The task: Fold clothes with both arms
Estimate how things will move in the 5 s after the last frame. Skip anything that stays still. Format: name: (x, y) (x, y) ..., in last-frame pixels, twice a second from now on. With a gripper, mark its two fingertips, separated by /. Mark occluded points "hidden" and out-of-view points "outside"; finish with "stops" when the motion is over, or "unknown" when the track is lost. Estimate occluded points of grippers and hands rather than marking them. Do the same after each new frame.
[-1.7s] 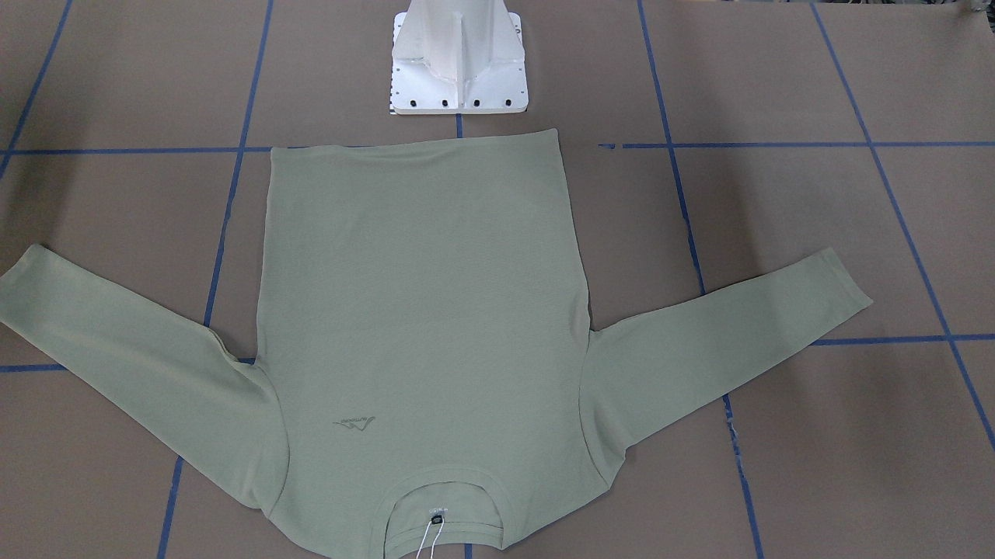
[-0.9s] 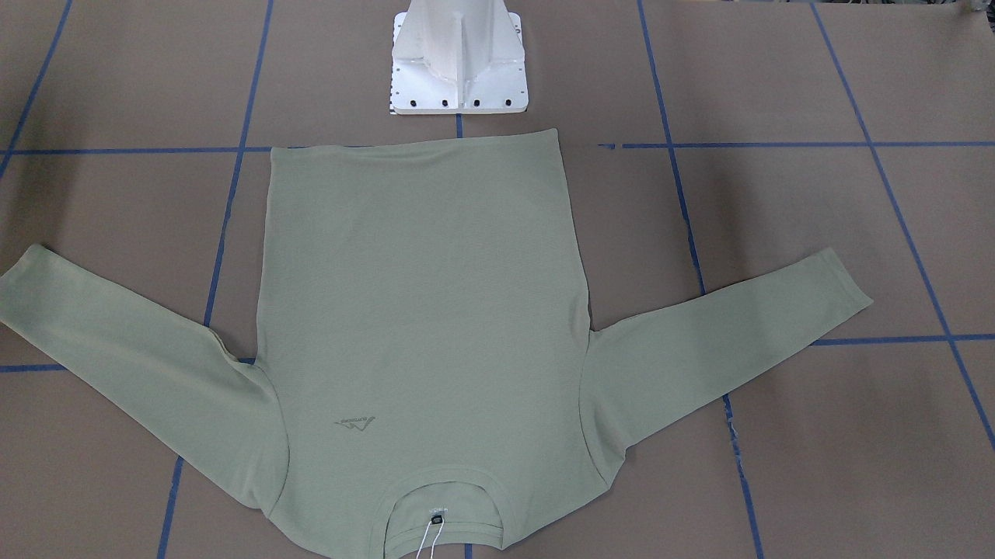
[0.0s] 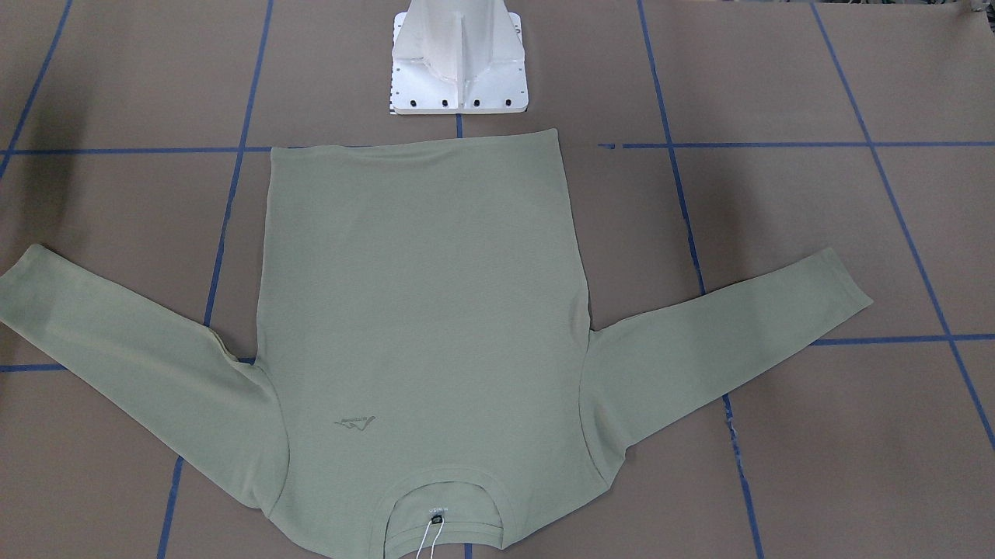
green long-sleeved shirt: (423, 349) (423, 349) (423, 349) (423, 349) (423, 349) (423, 349) (429, 350) (438, 350) (446, 351) (456, 348) (465, 346)
robot's right gripper: outside (24, 258)/outside (35, 267)/outside (35, 273)/outside (31, 277)/outside (23, 282)/(19, 282) (31, 283)/(28, 283) (51, 312)/(47, 313) (165, 366)/(161, 367) (348, 354)/(344, 356) (503, 308)/(499, 309)

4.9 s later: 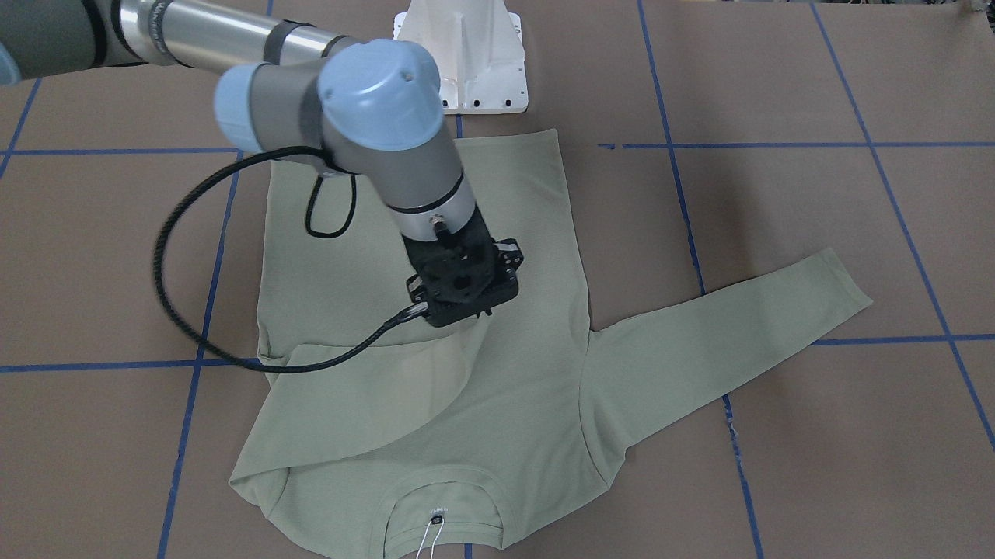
robot's left gripper: outside outside outside outside outside/(979, 300) (932, 303)/(880, 298) (870, 282)/(826, 284) (869, 278)/(825, 283) (871, 281)/(827, 286) (866, 283)/(829, 288) (854, 287)/(836, 290)
robot's right gripper: (484, 312)/(481, 313) (524, 317)/(521, 318) (572, 320)/(565, 322) (606, 304)/(556, 321) (551, 311)/(491, 324) (397, 328)/(331, 333) (243, 316)/(176, 326) (191, 305)/(123, 317) stops

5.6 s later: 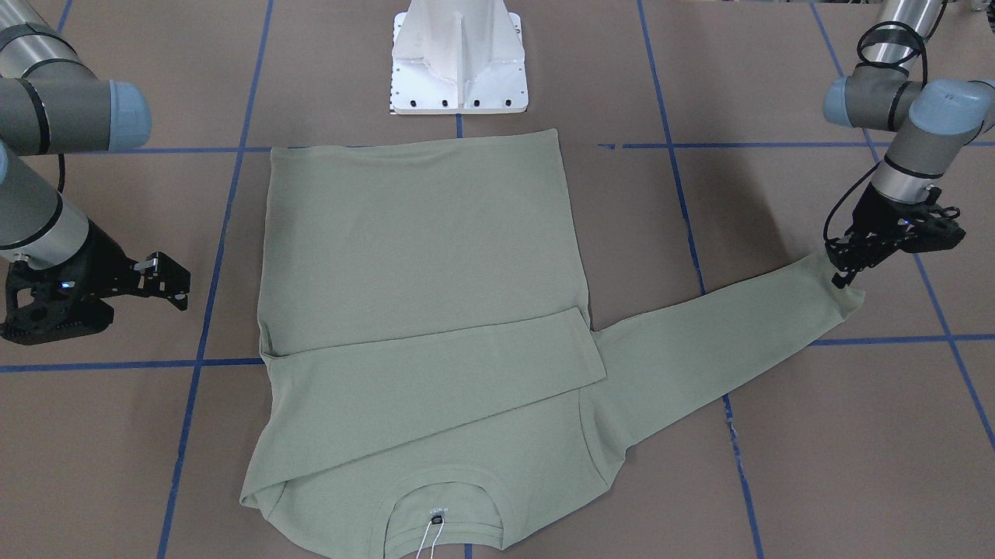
green long-sleeved shirt: (465, 346) (457, 348) (450, 349) (440, 349) (429, 348) stops
robot's left gripper: (838, 287)/(837, 287) (800, 294)/(799, 294) (727, 335)/(725, 336) (595, 347)/(594, 348) (387, 295)/(385, 295) (356, 321)/(354, 322) (314, 298)/(310, 299) (301, 278)/(263, 286) (367, 276)/(308, 283) (499, 226)/(442, 224) (580, 189)/(524, 183)
robot's right gripper: (184, 305)/(116, 317) (151, 289)/(82, 301) (98, 270)/(30, 281) (81, 266)/(13, 276) (75, 266)/(7, 276) (75, 264)/(7, 274) (75, 265)/(8, 274) (76, 264)/(9, 274) (85, 260)/(18, 269) (171, 235)/(112, 241) (264, 187)/(213, 191)

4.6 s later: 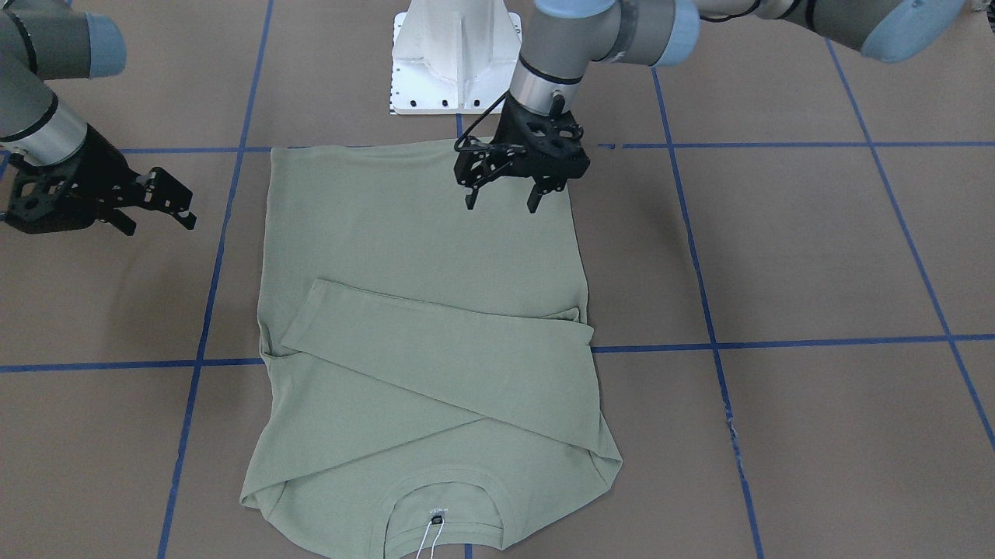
robot's left gripper: (526, 212)/(469, 208) (583, 188)/(528, 182) (585, 185)/(530, 179) (584, 183)/(529, 176) (584, 183)/(528, 176) (584, 183)/(529, 177) (587, 184)/(532, 179) (585, 156)/(537, 156) (564, 124)/(522, 127) (567, 133)/(528, 138) (566, 138)/(532, 143)
robot's right gripper: (191, 226)/(135, 232) (280, 178)/(230, 183) (304, 164)/(256, 167) (299, 164)/(255, 165) (300, 160)/(259, 162) (288, 161)/(278, 161) (287, 158)/(285, 158) (291, 150)/(290, 151) stops

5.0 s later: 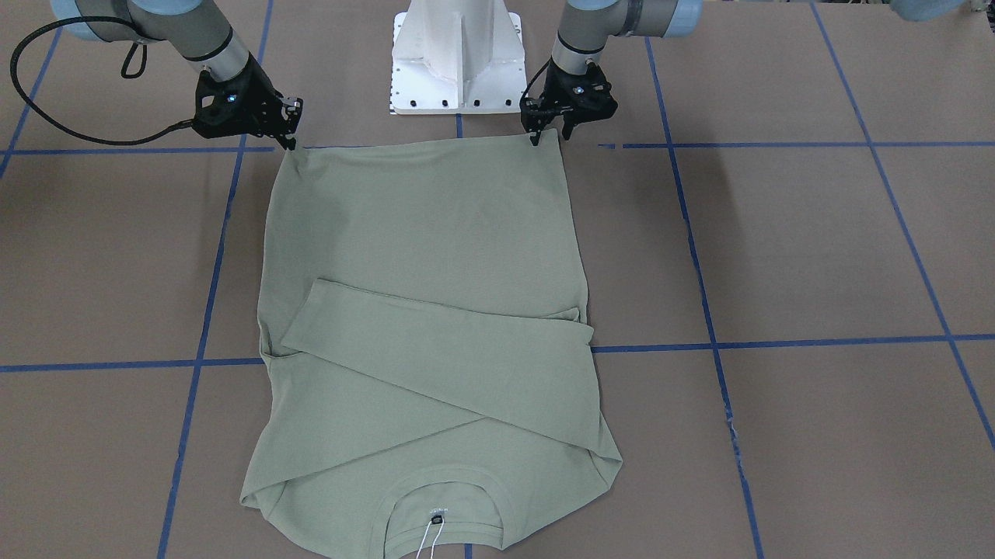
green long-sleeved shirt: (426, 348) (426, 348) (426, 328) (425, 294) (425, 259) (425, 265) (426, 289) (427, 313) (426, 331) stops
robot's left gripper: (565, 138)/(533, 144) (552, 142)/(541, 143) (546, 136)/(545, 136) (551, 111)/(549, 111) (566, 56)/(565, 56) (551, 40)/(549, 40) (565, 87)/(564, 86) (581, 153)/(579, 153) (596, 239)/(594, 239) (598, 325)/(596, 325) (604, 357)/(602, 357)
robot's right gripper: (293, 148)/(291, 148) (292, 149)/(290, 149) (286, 146)/(285, 146) (270, 114)/(268, 115) (268, 53)/(266, 53) (259, 60)/(258, 60) (258, 120)/(257, 121) (242, 215)/(241, 215) (241, 305)/(240, 305) (253, 376)/(251, 376) (254, 402)/(252, 402)

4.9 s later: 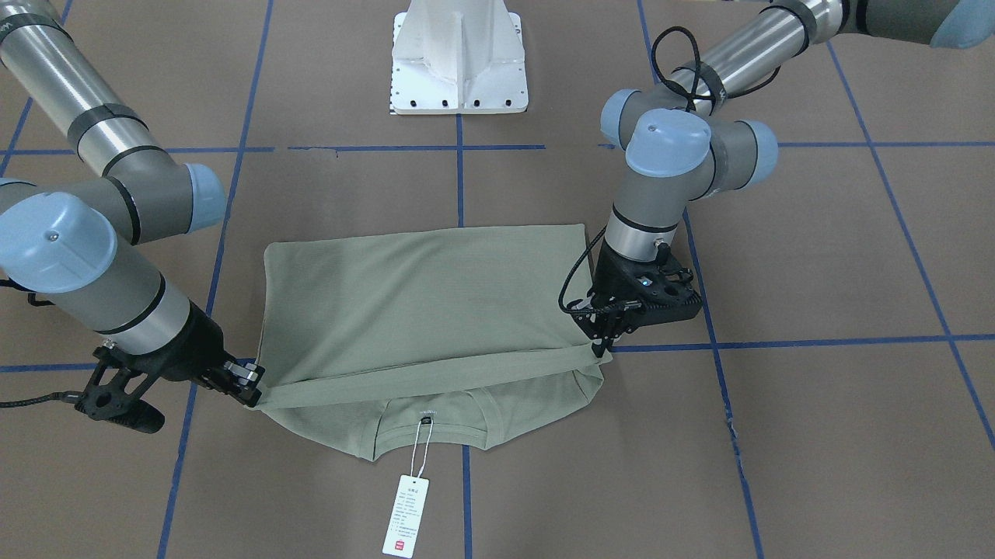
green long-sleeved shirt: (424, 339) (425, 340) (426, 342) (426, 342) (427, 342) (428, 343) (428, 343) (428, 343) (410, 326) (389, 305) (367, 284)
robot's left gripper: (600, 353)/(598, 353) (618, 372)/(616, 372) (612, 382)/(610, 382) (605, 382)/(603, 382) (617, 377)/(585, 383) (631, 368)/(575, 377) (631, 364)/(575, 372) stops
robot's right gripper: (255, 399)/(254, 399) (247, 406)/(246, 406) (243, 407)/(241, 407) (251, 401)/(249, 401) (274, 399)/(243, 393) (281, 357)/(230, 351) (283, 267)/(237, 264) (297, 257)/(251, 255) (287, 263)/(265, 261) (272, 251)/(271, 251) (253, 158)/(252, 158)

